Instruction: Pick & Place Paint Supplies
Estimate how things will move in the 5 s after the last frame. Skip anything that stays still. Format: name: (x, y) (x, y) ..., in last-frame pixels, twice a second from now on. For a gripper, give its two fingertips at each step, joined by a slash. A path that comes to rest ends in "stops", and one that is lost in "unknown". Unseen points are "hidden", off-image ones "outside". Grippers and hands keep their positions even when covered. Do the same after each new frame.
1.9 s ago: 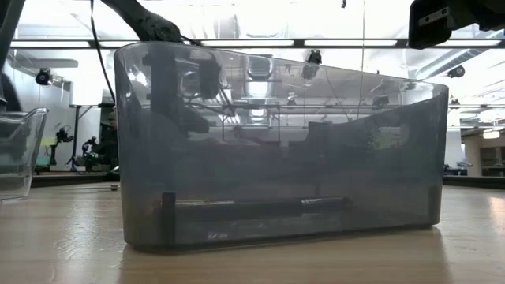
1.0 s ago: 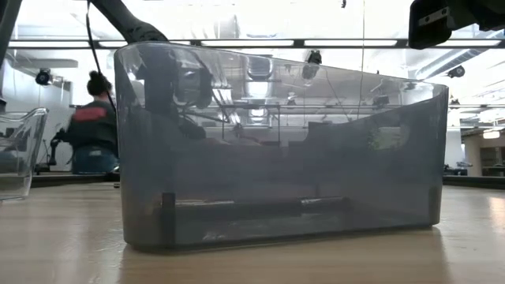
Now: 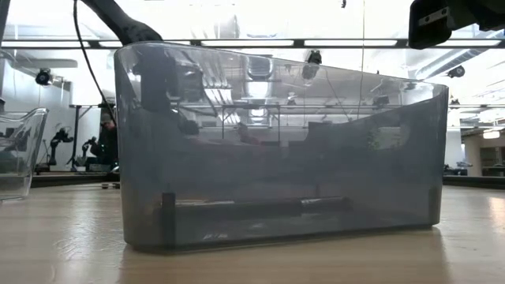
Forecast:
robot's left gripper: (149, 173)/(159, 174) (144, 184)/(152, 184) (142, 186)/(150, 187) (135, 185)/(148, 185) (143, 172)/(156, 171) (144, 173)/(154, 173) (145, 182)/(153, 182) (144, 183)/(154, 182) (144, 181)/(154, 180) (142, 182)/(150, 182) (141, 189)/(150, 188)

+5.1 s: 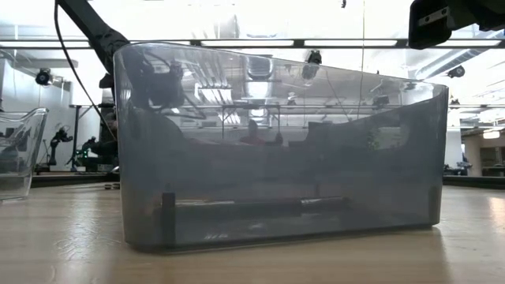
scissors with red and gray handles: (133, 186) (124, 186) (130, 186) (135, 186) (137, 185) (136, 183) (134, 163) (132, 117) (116, 54) (69, 18) (2, 24)
robot's left gripper: (140, 189)/(148, 189) (129, 192)/(135, 192) (139, 187)/(147, 187) (134, 189)/(144, 188) (134, 189)/(143, 188) (128, 184)/(138, 183) (132, 173)/(142, 171) (142, 123)/(150, 119) (145, 75)/(152, 68) (96, 35)/(105, 25) outside

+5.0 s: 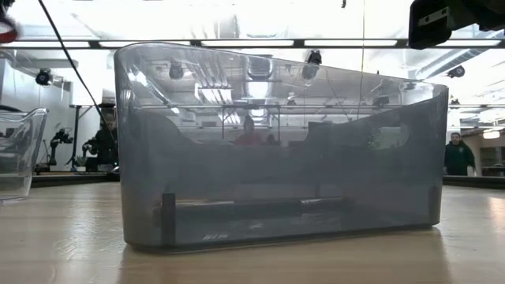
robot's left gripper: outside outside outside outside outside outside outside (104, 16)/(108, 9) (202, 9)/(202, 9) outside (224, 17)/(224, 17)

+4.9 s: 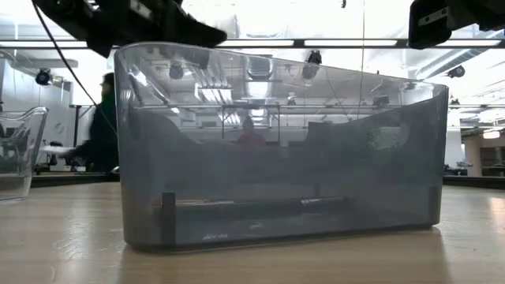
robot's left gripper: (224, 34)/(224, 34) (172, 2)/(171, 2) (125, 20)/(122, 19) (104, 25)/(100, 23) (107, 45)/(104, 44) (108, 49)/(104, 48) stops
robot's right gripper: outside outside outside outside outside outside outside outside (417, 16)/(417, 16) (389, 34)/(389, 34) (391, 23)/(391, 23)

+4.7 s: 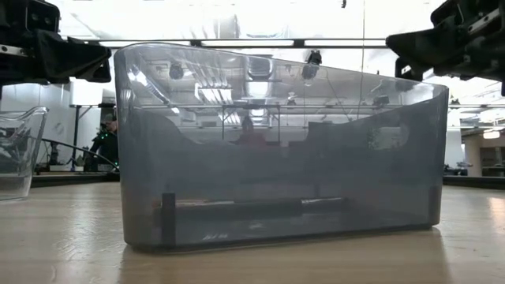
robot's right gripper: (386, 40)/(386, 40) (399, 14)/(399, 14) (404, 24)/(404, 24) (399, 58)/(399, 58) (397, 76)/(397, 76) stops

